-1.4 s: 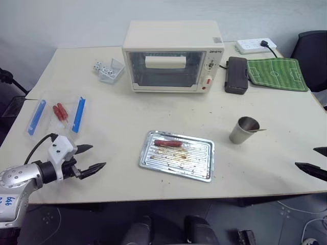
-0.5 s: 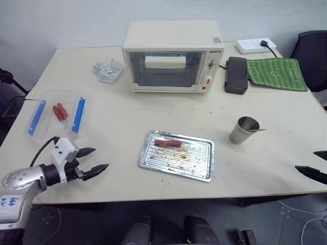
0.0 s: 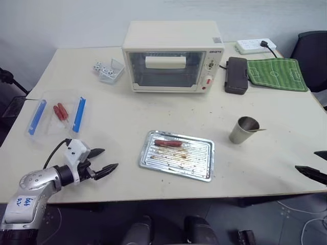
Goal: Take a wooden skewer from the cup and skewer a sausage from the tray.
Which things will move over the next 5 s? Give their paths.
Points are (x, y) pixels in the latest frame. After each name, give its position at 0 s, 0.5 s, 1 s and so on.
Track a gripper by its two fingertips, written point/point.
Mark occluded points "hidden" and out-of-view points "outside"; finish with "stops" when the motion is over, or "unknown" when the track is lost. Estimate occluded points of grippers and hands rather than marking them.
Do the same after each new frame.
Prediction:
wooden skewer: (249, 131) (249, 130) (248, 129) (247, 127) (244, 124) (241, 121) (249, 101) (225, 96) (196, 92) (197, 88) (196, 88)
left gripper: (105, 150)/(119, 164) (131, 137)/(141, 157) (157, 125)/(163, 151) (168, 119)/(172, 147) (169, 117)/(174, 144) (170, 114)/(176, 141) (178, 108)/(186, 133) (181, 97)/(193, 122) (182, 85)/(196, 108) (183, 87)/(194, 103) (187, 91)/(193, 100)
right gripper: (295, 166)/(314, 153) (273, 153)/(292, 143) (251, 139)/(271, 134) (246, 130)/(263, 127) (250, 122)/(261, 119) (255, 114)/(259, 112) (267, 88)/(269, 89) (243, 81)/(245, 83) (215, 76)/(217, 79) (217, 71)/(219, 75) (216, 72)/(218, 75)

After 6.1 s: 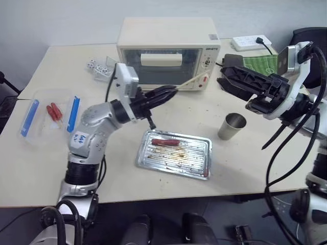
wooden skewer: (191, 81) (126, 104) (119, 112) (120, 106) (122, 103) (128, 103) (152, 125) (169, 135) stops
red sausage: (166, 142) (163, 142) (161, 141) (160, 141) (158, 143) (160, 144) (193, 143) (206, 143) stops
metal baking tray: (174, 155) (173, 154) (170, 153) (168, 153) (167, 153) (169, 154) (173, 157) stops
left gripper: (177, 87)/(179, 90) (117, 106)/(118, 109) (109, 114)/(110, 117) (111, 108)/(112, 111) (112, 105)/(114, 108) (119, 105)/(120, 108) (142, 124)/(143, 127) (154, 131)/(153, 135) stops
right gripper: (220, 70)/(217, 80) (185, 138)/(194, 124) (165, 145)/(173, 133) (159, 147)/(165, 135) (155, 146)/(157, 139) (157, 147)/(159, 140) (193, 147)/(194, 139) (207, 147)/(208, 139) stops

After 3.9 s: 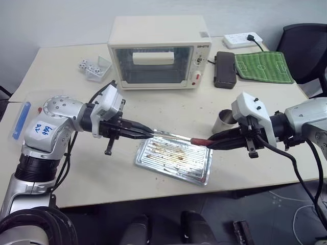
wooden skewer: (170, 136) (171, 137) (171, 137) (172, 137) (174, 139) (174, 140) (173, 140) (173, 140) (173, 140) (176, 139) (181, 142)
red sausage: (206, 143) (207, 144) (207, 144) (207, 145) (204, 147) (205, 146) (207, 144) (207, 146) (207, 147) (202, 144) (200, 145)
left gripper: (154, 132)/(154, 136) (155, 132)/(154, 136) (155, 132)/(155, 136) (156, 132)/(156, 136) (159, 133)/(158, 138) (159, 134)/(158, 138) (157, 135)/(156, 139) (157, 134)/(157, 138) (157, 134)/(156, 138) (160, 133)/(160, 138) (166, 135)/(166, 140)
right gripper: (206, 147)/(208, 139) (207, 148)/(209, 140) (208, 148)/(209, 141) (208, 149)/(209, 141) (205, 151)/(207, 143) (206, 150)/(207, 142) (208, 149)/(209, 141) (208, 150)/(209, 142) (207, 151)/(209, 143) (203, 148)/(205, 141) (198, 152)/(198, 138)

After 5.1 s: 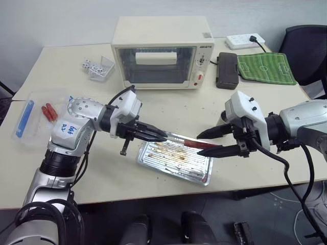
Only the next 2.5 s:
wooden skewer: (182, 142) (128, 128) (74, 115) (36, 106) hidden hidden
red sausage: (200, 145) (143, 124) (85, 102) (42, 89) hidden hidden
left gripper: (168, 136)/(167, 140) (118, 125)/(120, 129) (69, 115)/(72, 117) (30, 111)/(37, 111) (16, 121)/(33, 120) (1, 137)/(25, 136)
right gripper: (197, 153)/(197, 137) (198, 144)/(201, 125) (199, 134)/(205, 113) (199, 128)/(207, 105) (201, 127)/(208, 104) (205, 124)/(212, 102)

